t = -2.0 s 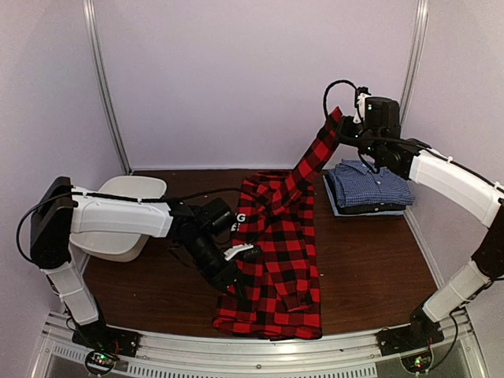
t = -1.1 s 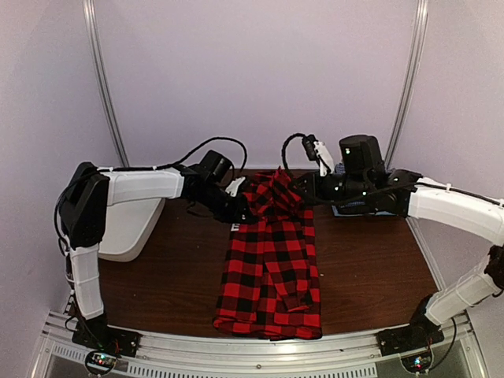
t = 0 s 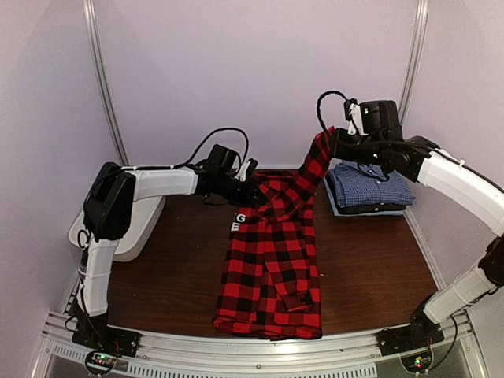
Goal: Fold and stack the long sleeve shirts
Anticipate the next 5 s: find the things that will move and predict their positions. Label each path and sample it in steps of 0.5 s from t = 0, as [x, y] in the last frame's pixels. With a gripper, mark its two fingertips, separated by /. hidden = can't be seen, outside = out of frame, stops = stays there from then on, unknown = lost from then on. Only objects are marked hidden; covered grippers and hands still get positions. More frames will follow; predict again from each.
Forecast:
red and black plaid shirt: [275, 250] [275, 253] [273, 256] [271, 258] stops
left gripper: [262, 205]/[265, 199] [275, 209]/[278, 203] [283, 213]/[285, 209] [266, 199]/[269, 195] [253, 194]/[257, 189] [246, 200]/[249, 195] [239, 206]/[242, 201] [241, 206]/[244, 201] [243, 206]/[246, 200] [248, 211]/[251, 205] [255, 225]/[258, 220]
right gripper: [327, 143]/[327, 139] [336, 149]/[336, 145] [335, 167]/[335, 164] [292, 206]/[291, 203] [263, 238]/[262, 234] [252, 259]/[251, 255] [242, 279]/[240, 275] [253, 254]/[252, 249] [264, 229]/[263, 223] [274, 214]/[273, 208] [277, 219]/[276, 214]

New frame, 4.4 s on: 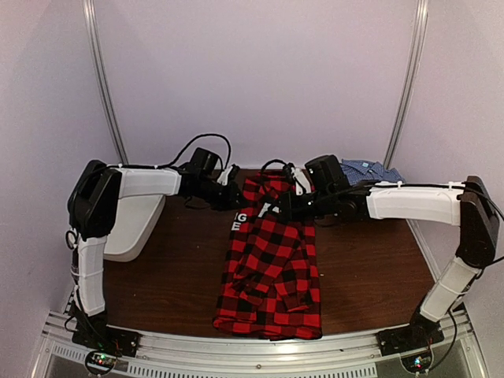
red and black plaid shirt: [270, 259] [270, 259] [270, 258] [265, 252] [257, 245] stops
left gripper: [247, 208]/[250, 202] [254, 222]/[257, 217] [257, 232]/[260, 228] [248, 229]/[250, 225] [235, 214]/[237, 211] [241, 228]/[244, 224] [239, 254]/[242, 249] [233, 268]/[237, 264] [226, 251]/[229, 245] [216, 245]/[219, 238] [215, 254]/[217, 247]
right gripper: [273, 213]/[272, 206] [277, 218]/[275, 213] [276, 219]/[274, 215] [263, 211]/[263, 208] [260, 194]/[260, 190] [259, 210]/[258, 205] [264, 220]/[262, 214] [265, 220]/[264, 215] [274, 213]/[273, 208] [286, 229]/[284, 223] [293, 252]/[291, 246]

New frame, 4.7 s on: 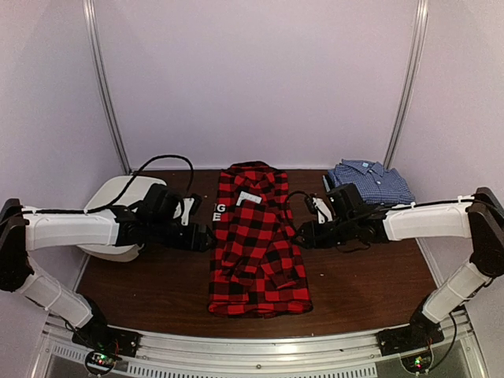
red and black plaid shirt: [256, 244] [256, 244] [256, 244] [256, 244] [256, 244] [254, 236] [251, 214] [251, 212] stops
left gripper: [213, 247]/[216, 240] [216, 260]/[219, 253] [219, 273]/[221, 266] [220, 277]/[221, 274] [221, 277]/[222, 275] [223, 260]/[224, 258] [223, 224]/[223, 222] [223, 227]/[224, 224] [220, 228]/[222, 225] [219, 226]/[221, 220] [223, 217]/[224, 211]
right gripper: [292, 243]/[291, 238] [294, 260]/[292, 254] [295, 277]/[293, 271] [295, 279]/[294, 276] [294, 276]/[293, 274] [283, 249]/[283, 246] [279, 214]/[279, 211] [283, 217]/[282, 215] [285, 216]/[284, 213] [286, 214]/[285, 209] [288, 207]/[287, 201]

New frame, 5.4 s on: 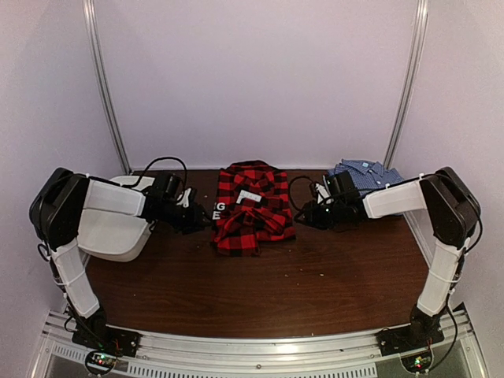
red and black plaid shirt: [251, 209] [251, 209] [252, 214] [254, 227] [255, 233] stops
left gripper: [212, 226]/[213, 220] [216, 236]/[218, 232] [217, 246]/[218, 244] [217, 263]/[218, 261] [213, 265]/[216, 259] [221, 249]/[224, 243] [233, 238]/[236, 232] [230, 222]/[233, 216] [216, 246]/[218, 241] [220, 273]/[223, 267] [226, 275]/[227, 272]
right gripper: [295, 222]/[294, 217] [289, 229]/[288, 225] [289, 238]/[289, 236] [296, 257]/[296, 254] [303, 262]/[301, 257] [299, 256]/[297, 250] [292, 257]/[290, 252] [287, 262]/[286, 256] [283, 264]/[282, 260] stops

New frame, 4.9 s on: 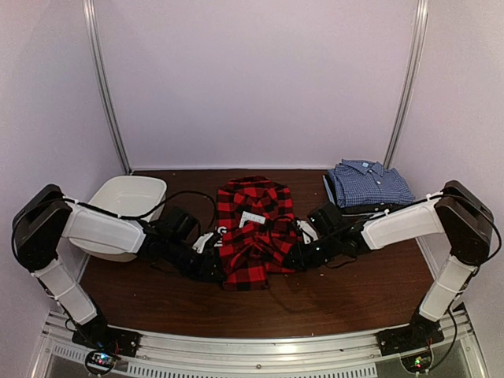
left gripper: [224, 280]/[226, 277] [229, 261]/[230, 258] [228, 219]/[228, 216] [223, 215]/[225, 210] [218, 209]/[220, 203] [228, 211]/[230, 206] [234, 218]/[236, 214] [227, 223]/[229, 219] [225, 221]/[227, 218] [225, 218]/[227, 214] [225, 214]/[227, 211]
right gripper: [283, 263]/[282, 261] [283, 253]/[283, 251] [283, 216]/[283, 213] [285, 209]/[284, 204] [280, 209]/[278, 204] [268, 218]/[267, 213] [269, 218]/[268, 214] [276, 212]/[275, 208] [272, 213]/[271, 210] [264, 217]/[263, 213] [256, 220]/[254, 216]

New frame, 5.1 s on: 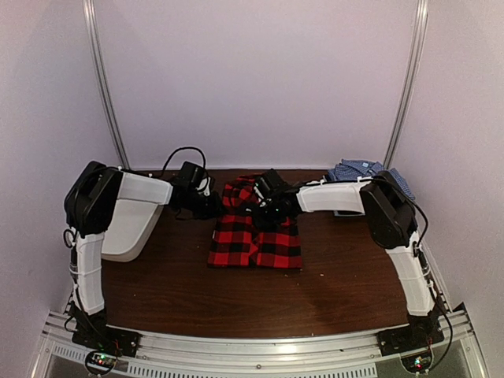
left gripper: [225, 213]/[227, 209] [216, 214]/[218, 209] [210, 238]/[212, 233] [208, 256]/[210, 251] [210, 262]/[212, 257] [211, 267]/[213, 262] [213, 267]/[213, 264] [211, 271]/[212, 269] [206, 255]/[207, 252] [219, 215]/[220, 213] [215, 212]/[216, 210]
right gripper: [254, 221]/[252, 217] [259, 219]/[258, 214] [276, 234]/[275, 228] [290, 262]/[289, 256] [294, 266]/[292, 261] [296, 270]/[295, 265] [296, 270]/[295, 268] [300, 272]/[299, 269] [297, 249]/[296, 247] [291, 213]/[290, 211] [287, 213]/[286, 211]

